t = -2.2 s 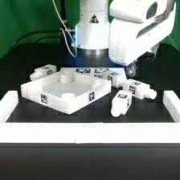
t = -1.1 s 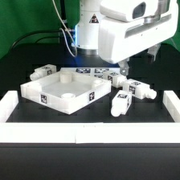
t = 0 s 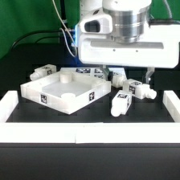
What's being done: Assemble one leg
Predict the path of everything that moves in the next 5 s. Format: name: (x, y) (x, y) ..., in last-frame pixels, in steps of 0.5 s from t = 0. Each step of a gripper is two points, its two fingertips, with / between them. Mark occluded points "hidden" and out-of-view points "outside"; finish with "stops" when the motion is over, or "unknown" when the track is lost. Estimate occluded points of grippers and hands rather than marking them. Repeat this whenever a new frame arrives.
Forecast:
white table leg with tags: (122, 103) (122, 103) (129, 103) (130, 86) (132, 68) (141, 62) (151, 73) (147, 78) stops
gripper: (113, 80)/(143, 81) (114, 101)/(143, 103) (122, 105)/(135, 106) (123, 91)/(136, 91) (125, 60)/(137, 59) (138, 59)/(150, 59) (147, 77)/(158, 76) (142, 80)/(152, 80) (135, 76)/(158, 75) (128, 70)/(154, 66) (131, 77)/(156, 72)

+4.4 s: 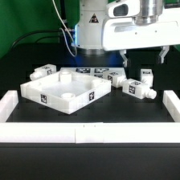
white table leg with tags: (139, 89) (139, 89) (139, 89) (138, 88) (135, 86) (157, 70) (168, 71) (172, 78) (169, 80) stops
gripper: (130, 66)/(156, 64) (131, 76)/(156, 72) (131, 89)/(155, 85) (135, 93)/(149, 91) (133, 92)/(144, 90) (150, 75)/(161, 73) (167, 73)/(178, 72) (168, 82)/(178, 81) (158, 75)/outside (120, 69)/(146, 64) (112, 68)/(138, 63)

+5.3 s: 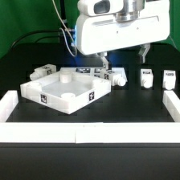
white square tabletop: (66, 91) (66, 91) (66, 91) (66, 91) (66, 91) (67, 91) (70, 92) (89, 95) (105, 99) (121, 103) (138, 110)
gripper: (111, 69)/(137, 63) (55, 79)/(81, 71) (44, 86)/(69, 78) (34, 97)/(56, 88) (29, 104)/(51, 95) (36, 101)/(44, 98) (38, 98)/(40, 97) (50, 96)/(52, 95) (77, 102)/(79, 101) (86, 104)/(89, 104) (93, 110)/(95, 110)

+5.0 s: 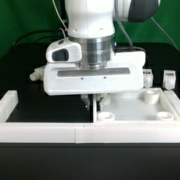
white table leg with tags: hidden hidden (112, 77) (112, 77) (112, 77) (112, 77) (112, 77) (113, 77) (112, 77) (102, 79) (99, 80)
gripper: (93, 110)/(95, 110) (95, 110)/(98, 110) (84, 95)/(112, 94) (90, 85)/(119, 83) (96, 75)/(123, 72) (99, 71)/(125, 69) (104, 77)/(126, 75) (107, 79)/(125, 77) (111, 79)/(121, 78) (103, 83)/(112, 80) (103, 81)/(108, 78)

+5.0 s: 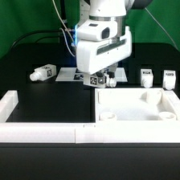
white table leg with tags: (99, 80) (97, 79) (104, 81) (109, 80) stops
gripper: (103, 81)/(108, 78) (105, 80)/(104, 76) (116, 79)/(108, 77) (118, 79)/(109, 78) (120, 78)/(112, 77) (125, 79)/(107, 77) (126, 67)/(107, 67) (132, 64)/(127, 64) (124, 65)/(128, 64) (121, 66)/(143, 64) (119, 64)/(146, 63)

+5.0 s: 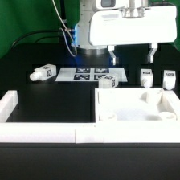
white table leg with tags: (109, 81) (109, 81) (109, 81) (109, 81) (109, 81) (109, 81) (109, 81) (109, 81) (108, 78) (114, 64) (121, 49)
gripper: (119, 64)/(146, 63) (100, 69)/(125, 70) (97, 71)/(122, 72) (92, 70)/(114, 73) (93, 68)/(115, 72) (95, 72)/(116, 76) (94, 76)/(113, 82) (96, 79)/(115, 84) (101, 80)/(110, 83) (107, 58)/(116, 60) (111, 48)/(122, 49)

